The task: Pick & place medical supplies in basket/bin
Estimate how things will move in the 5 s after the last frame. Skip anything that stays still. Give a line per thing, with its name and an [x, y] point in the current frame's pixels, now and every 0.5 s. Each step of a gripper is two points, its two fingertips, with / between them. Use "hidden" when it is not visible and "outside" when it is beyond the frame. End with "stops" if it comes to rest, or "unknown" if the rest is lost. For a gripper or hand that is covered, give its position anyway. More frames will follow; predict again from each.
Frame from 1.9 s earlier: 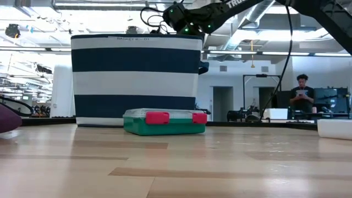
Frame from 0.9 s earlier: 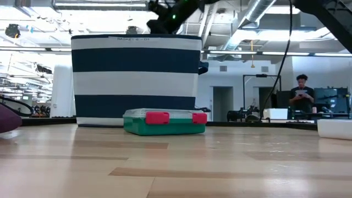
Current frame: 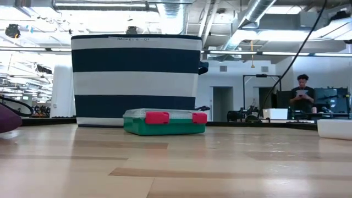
robot's left gripper: outside outside [147, 9]/[151, 8] [195, 50]/[199, 46] [193, 72]/[198, 69] [189, 110]/[192, 109] [180, 114]/[182, 114] [167, 116]/[168, 117] [147, 116]/[147, 117] [148, 115]/[147, 116] [151, 119]/[147, 121]

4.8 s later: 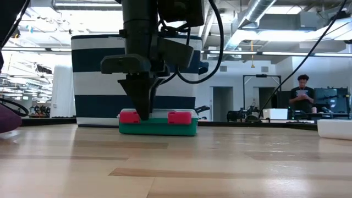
green case with clear lid and pink latches: [158, 123] [161, 122] [165, 122] [175, 46] [162, 12] hidden hidden hidden hidden hidden hidden
robot's left gripper: [147, 118]/[145, 120] [157, 119]/[154, 121] [160, 120]/[160, 120] [173, 19]/[173, 19] [166, 18]/[166, 18] [159, 59]/[159, 59] [163, 90]/[165, 91] [163, 79]/[167, 80] [156, 44]/[159, 43] [154, 7]/[157, 6] outside
robot's right gripper: outside outside outside outside outside outside outside outside outside outside outside/[310, 3]

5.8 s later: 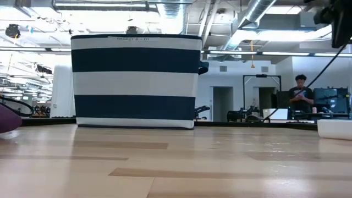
white and blue weekly pill organizer: [342, 129] [342, 129] [342, 129] [338, 129] [336, 129] [334, 130] [331, 130] [327, 131] [323, 132] [299, 132] [262, 131]
robot's left gripper: outside [149, 29]/[157, 23] [154, 28]/[163, 21] [154, 28]/[163, 21] [154, 28]/[163, 21] [154, 29]/[162, 23] [161, 39]/[169, 33] [223, 15]/[224, 15] [243, 33]/[243, 33] [246, 27]/[246, 27] [226, 65]/[226, 65]
robot's right gripper: [340, 45]/[337, 47] outside/[351, 70] outside [347, 120]/[346, 120] [276, 75]/[274, 78] [317, 94]/[317, 94] [342, 120]/[342, 120] [271, 98]/[271, 98] outside [275, 112]/[275, 112] [237, 97]/[237, 97]

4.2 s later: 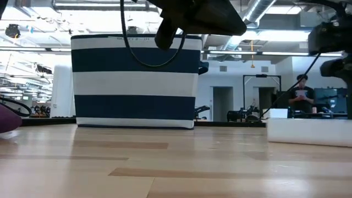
white and blue weekly pill organizer: [322, 132] [284, 131] [247, 131] [242, 132] [217, 133] [216, 132] [213, 132] [210, 131] [207, 130] [206, 130] [204, 130]
robot's left gripper: [245, 29]/[245, 29] [245, 31]/[245, 31] [228, 97]/[228, 97] [224, 122]/[224, 122] [226, 72]/[226, 72] [219, 61]/[219, 61] [217, 116]/[217, 116] [201, 136]/[201, 136] [207, 106]/[207, 106] [216, 95]/[216, 95] [203, 113]/[203, 113]
robot's right gripper: outside [227, 101]/[227, 101] [263, 85]/[263, 85] [290, 71]/[290, 71] [287, 72]/[276, 78] [295, 96]/[275, 105] [289, 100]/[272, 109] [264, 91]/[254, 103] [239, 94]/[237, 106] [232, 108]/[229, 122] [238, 114]/[231, 130]

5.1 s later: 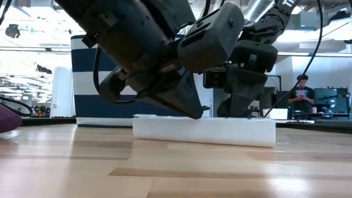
white and blue weekly pill organizer: [204, 130] [197, 131] [198, 131] [198, 131] [196, 131] [191, 128] [184, 119] [173, 111] [163, 93] [156, 67] [149, 41]
robot's left gripper: [200, 115]/[200, 115] [195, 99]/[195, 99] [201, 102]/[201, 102] [195, 117]/[195, 117] [185, 122]/[185, 122] [181, 130]/[181, 130] [183, 143]/[183, 143] [185, 136]/[185, 136] outside outside outside
robot's right gripper: [235, 116]/[229, 132] [231, 110]/[224, 128] [229, 110]/[224, 129] [231, 113]/[225, 130] [231, 111]/[226, 130] [229, 108]/[225, 129] [220, 98]/[215, 119] [214, 111]/[210, 129] [203, 40]/[197, 57] outside [165, 34]/[168, 37]

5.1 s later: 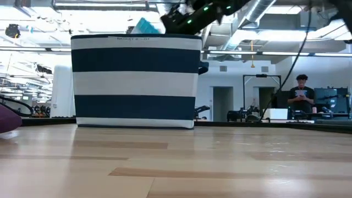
robot's right gripper: [159, 45]/[163, 47] [153, 82]/[157, 82] [148, 80]/[152, 80] [150, 70]/[155, 68] [177, 19]/[182, 20] outside outside outside outside outside outside

